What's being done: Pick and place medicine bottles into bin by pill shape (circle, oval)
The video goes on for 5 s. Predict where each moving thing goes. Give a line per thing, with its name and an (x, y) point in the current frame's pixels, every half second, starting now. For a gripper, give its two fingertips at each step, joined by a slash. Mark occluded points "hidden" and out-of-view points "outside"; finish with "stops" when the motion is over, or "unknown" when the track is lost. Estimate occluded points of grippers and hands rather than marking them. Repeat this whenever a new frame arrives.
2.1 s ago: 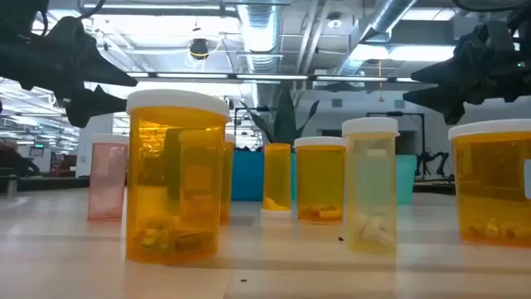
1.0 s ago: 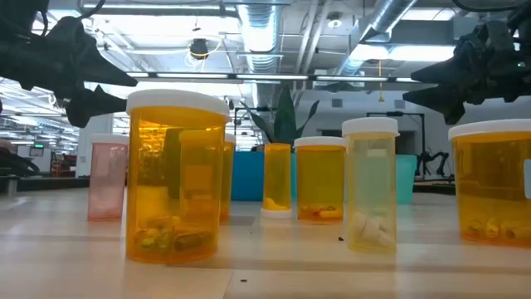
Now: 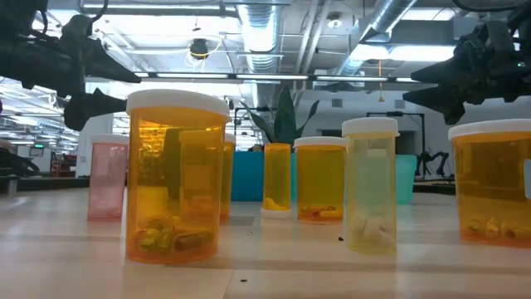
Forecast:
pink pill bottle: (107, 177) (107, 177) (107, 177) (107, 177) (107, 177) (107, 177) (107, 177) (107, 177) (108, 177) (109, 177) (115, 164)
robot's left gripper: (137, 109)/(142, 85) (136, 111)/(143, 83) (139, 101)/(145, 70) outside (112, 52)/(95, 11) (126, 111)/(93, 90) (149, 129)/(118, 115) (133, 145)/(98, 134) (133, 148)/(102, 141) (129, 150)/(107, 144) (127, 148)/(112, 143)
robot's right gripper: (410, 81)/(404, 101) (409, 71)/(403, 97) (408, 66)/(403, 94) (410, 56)/(404, 85) (410, 59)/(404, 88) (410, 59)/(404, 88) (410, 66)/(405, 94) stops

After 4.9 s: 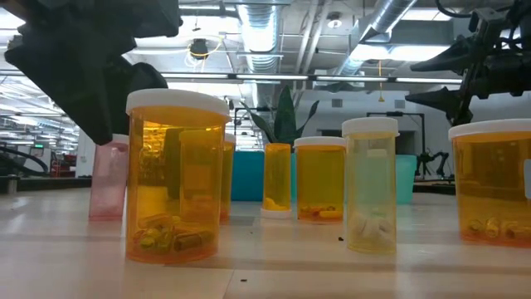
pink pill bottle: (109, 177) (164, 107) (221, 61) hidden hidden hidden hidden hidden hidden hidden hidden
robot's left gripper: (128, 150)/(111, 145) (185, 74)/(183, 64) (222, 85)/(227, 81) (225, 152)/(230, 152) (228, 155)/(234, 156) (221, 163)/(226, 164) (220, 163)/(226, 164) (223, 160)/(232, 161) (239, 119)/(247, 118) (289, 55)/(295, 41) (256, 63)/(258, 37)

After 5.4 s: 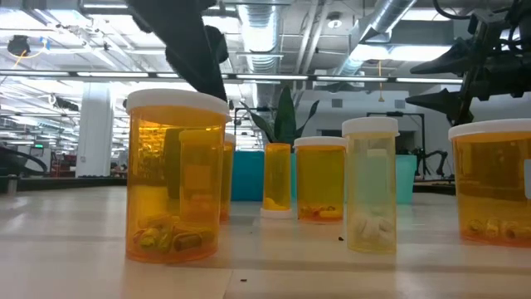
wide amber pill bottle: (207, 177) (207, 177) (207, 177) (209, 172) (220, 147) (232, 122) (245, 101) (266, 95) (286, 90) (294, 118) (302, 145)
robot's left gripper: (227, 107)/(215, 83) (225, 126)/(215, 105) (225, 132)/(206, 112) (226, 163)/(202, 155) (225, 161)/(212, 157) (234, 140)/(227, 129) (260, 90)/(259, 76) (292, 73)/(301, 65) (287, 86)/(296, 83) (300, 115)/(309, 112) (307, 143)/(316, 143)

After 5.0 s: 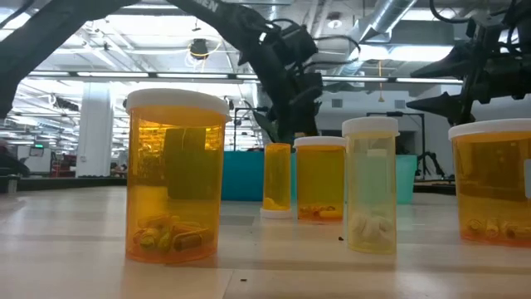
mint green bin: (356, 179) (356, 179) (356, 179) (356, 179) (356, 179) (356, 179) (356, 179) (369, 179) stops
robot's left gripper: (307, 143)/(316, 143) (305, 159)/(312, 161) (305, 165)/(312, 167) (305, 165)/(312, 167) (303, 166)/(310, 168) (303, 166)/(310, 168) (303, 164)/(313, 167) (318, 117)/(329, 113) (309, 56)/(319, 41) (295, 31)/outside (288, 33)/outside

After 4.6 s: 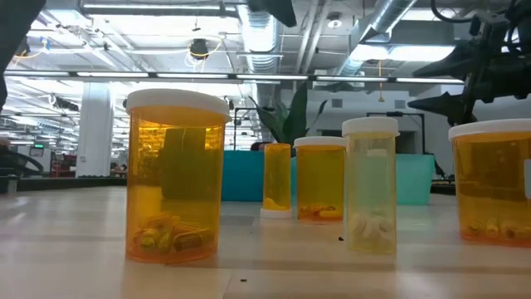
robot's left gripper: (291, 25)/outside (283, 39)/outside (272, 127)/(280, 103) (280, 152)/(290, 140) (278, 153)/(282, 145) (279, 152)/(281, 146) (280, 150)/(281, 146) (280, 128)/(283, 121) (273, 120)/(277, 110) (276, 168)/(283, 161) (280, 160)/(284, 155)

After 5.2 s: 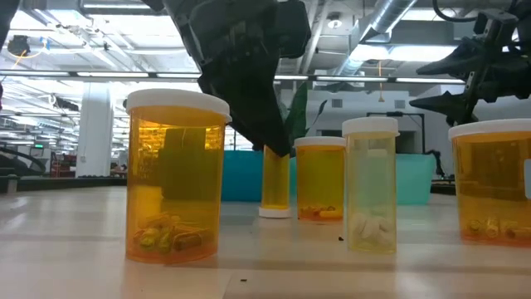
slim amber pill bottle: (275, 180) (272, 162) (278, 83) (296, 7) hidden hidden hidden hidden hidden hidden hidden
robot's left gripper: (281, 159)/(283, 156) (278, 145)/(282, 139) (272, 69)/(278, 57) outside outside outside outside outside outside outside outside
robot's right gripper: (415, 75)/(409, 104) (415, 75)/(409, 105) (415, 65)/(407, 94) (416, 23)/(404, 51) outside outside outside outside outside outside outside

